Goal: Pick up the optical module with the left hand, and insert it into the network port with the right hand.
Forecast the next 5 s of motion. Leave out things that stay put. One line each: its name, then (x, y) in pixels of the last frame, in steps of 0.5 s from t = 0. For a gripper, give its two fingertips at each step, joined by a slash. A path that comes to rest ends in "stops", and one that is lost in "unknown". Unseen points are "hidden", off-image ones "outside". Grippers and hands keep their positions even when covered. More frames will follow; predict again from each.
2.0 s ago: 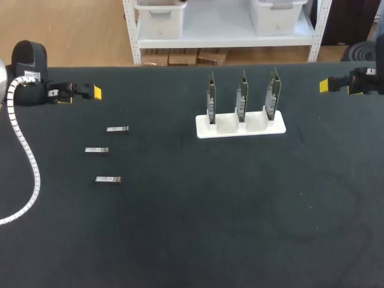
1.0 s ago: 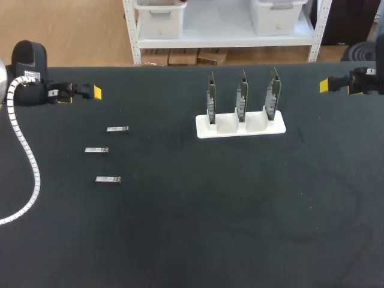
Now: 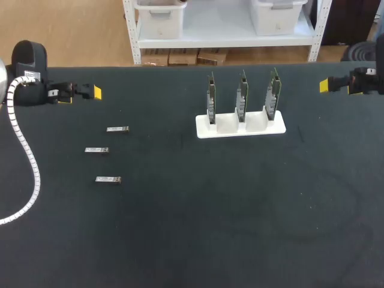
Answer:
robot's left gripper: (70, 99)/(98, 96) (72, 90)/(99, 93) (67, 82)/(89, 101) (68, 79)/(89, 97) (75, 86)/(89, 117) (83, 78)/(92, 112) (92, 82)/(95, 116) (98, 94)/(100, 127) (105, 104)/(106, 136) (112, 108)/(111, 138) (111, 113)/(111, 141)

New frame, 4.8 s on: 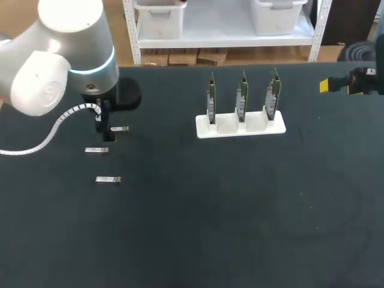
silver optical module: (118, 130) (118, 130) (118, 130) (118, 130) (118, 130) (118, 130) (118, 114) (119, 89) (128, 81) (139, 76) (150, 71)
robot's left gripper: (112, 110)/(112, 139) (112, 112)/(114, 140) (112, 114)/(113, 142) (110, 117)/(112, 143) (112, 117)/(113, 142) (111, 126)/(111, 136) (117, 121)/(117, 124) (114, 90)/(116, 93) (116, 89)/(118, 92) (132, 84)/(133, 87) (157, 83)/(158, 87)

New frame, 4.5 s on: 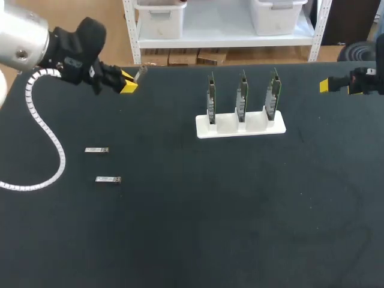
silver optical module: (139, 76) (150, 71) (161, 66) (172, 61) (191, 58) (211, 56) (218, 56) (215, 56) (209, 57) (212, 58) (214, 59)
robot's left gripper: (132, 84)/(133, 87) (157, 83)/(158, 87) (172, 76)/(173, 79) (170, 71)/(170, 74) (198, 69)/(199, 72) (217, 69)/(217, 72) (217, 65)/(218, 67) (214, 64)/(215, 67) (208, 66)/(208, 68) (208, 68)/(209, 71) (212, 68)/(213, 71)

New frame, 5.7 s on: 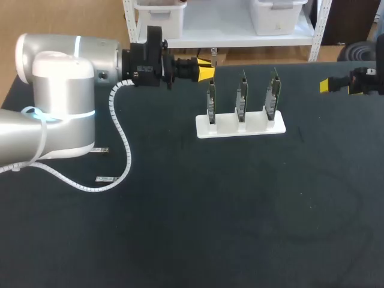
robot's right gripper: (323, 89)/(349, 91) (323, 89)/(349, 91) (323, 89)/(349, 91) (329, 73)/(353, 63) (309, 58)/(328, 47) (303, 49)/(316, 35) (260, 38)/(264, 17) (251, 44)/(244, 28) (250, 40)/(245, 26) (236, 47)/(231, 32) (230, 58)/(224, 43)

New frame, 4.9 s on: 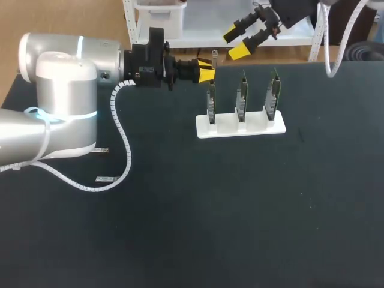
robot's left gripper: (212, 70)/(213, 73) (212, 70)/(213, 73) (212, 70)/(213, 73) (212, 70)/(213, 73) (212, 70)/(213, 73) (212, 70)/(212, 72) (211, 65)/(215, 78) (201, 54)/(207, 78) (192, 58)/(195, 84) (193, 63)/(196, 86) (191, 64)/(194, 87)
robot's right gripper: (231, 56)/(225, 41) (227, 63)/(223, 45) (222, 66)/(219, 47) (216, 64)/(212, 45) (212, 65)/(208, 47) (210, 59)/(209, 53) stops

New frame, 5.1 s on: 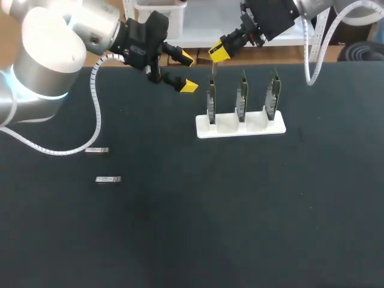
silver optical module: (215, 65) (214, 66) (210, 70) (214, 74) (215, 74) (214, 74) stops
robot's right gripper: (213, 57)/(212, 55) (210, 59)/(209, 56) (206, 63)/(205, 61) (210, 69)/(210, 66) (211, 68)/(211, 65) (210, 68)/(209, 65) stops

